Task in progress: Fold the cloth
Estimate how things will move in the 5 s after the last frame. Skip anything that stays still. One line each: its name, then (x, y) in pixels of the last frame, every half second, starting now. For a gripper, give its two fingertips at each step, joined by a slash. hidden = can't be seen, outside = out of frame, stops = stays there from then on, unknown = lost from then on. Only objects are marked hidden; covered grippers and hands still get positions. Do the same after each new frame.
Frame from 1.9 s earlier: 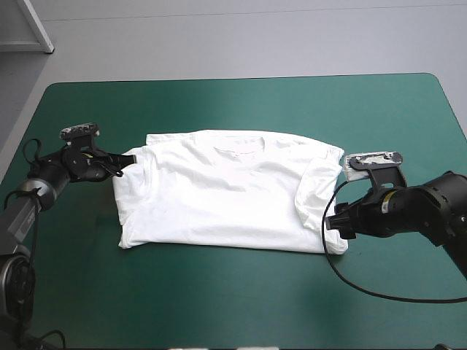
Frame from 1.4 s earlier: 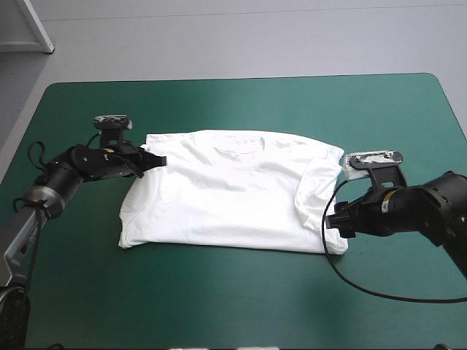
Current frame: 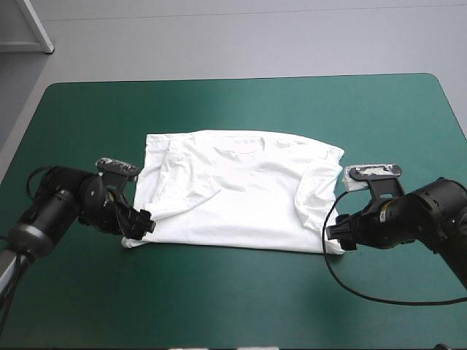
white T-shirt: (236, 192) (236, 192) (236, 192) (236, 192) (236, 185) (235, 171) (235, 157) (235, 150) stops
left gripper: (154, 223)/(142, 236) (160, 235)/(149, 243) (164, 235)/(159, 240) (165, 235)/(163, 239) (166, 219)/(164, 223) (169, 182)/(168, 187) (173, 146)/(171, 151) (186, 130)/(183, 134) (210, 136)/(204, 141) (234, 143)/(226, 148) (242, 147)/(234, 152)
right gripper: (328, 236)/(338, 219) (326, 254)/(335, 240) (316, 248)/(324, 234) (305, 243)/(311, 234) (299, 225)/(302, 220) (298, 190)/(302, 186) (298, 154)/(302, 151) (306, 139)/(309, 134) (323, 147)/(325, 136) (340, 155)/(341, 139) (330, 162)/(331, 143)

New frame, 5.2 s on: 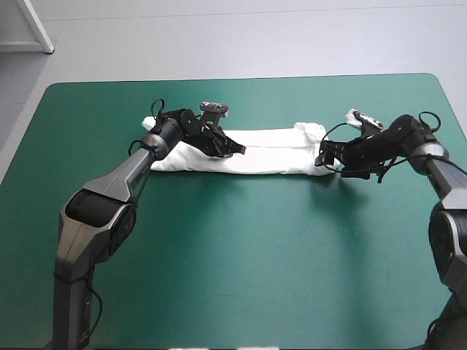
white T-shirt: (238, 150) (235, 146) (233, 141) (230, 137) (215, 141) (201, 145) (195, 149) (194, 150) (194, 150) (194, 150) (202, 153)
left gripper: (242, 149)/(235, 154) (246, 151)/(240, 156) (250, 154)/(245, 158) (253, 157)/(248, 161) (200, 184)/(196, 190) (147, 212)/(144, 218) (140, 233)/(138, 240) (128, 240)/(125, 248) (118, 253)/(116, 262) (117, 264)/(114, 273) (117, 267)/(115, 276)
right gripper: (320, 164)/(323, 145) (307, 146)/(309, 130) (295, 127)/(295, 116) (282, 110)/(280, 102) (233, 117)/(232, 110) (185, 125)/(184, 118) (164, 141)/(165, 134) (183, 125)/(182, 113) (216, 109)/(211, 96) (229, 148)/(223, 134) (238, 168)/(233, 157)

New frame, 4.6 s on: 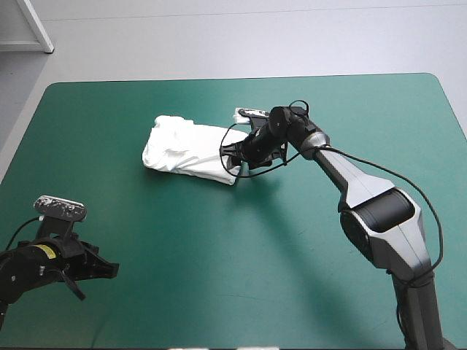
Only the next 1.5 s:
white T-shirt: (194, 150) (205, 154) (271, 162) (345, 162)
right gripper: (230, 166)/(225, 150) (241, 169)/(237, 160) (307, 165)/(303, 159) (382, 165)/(379, 159)

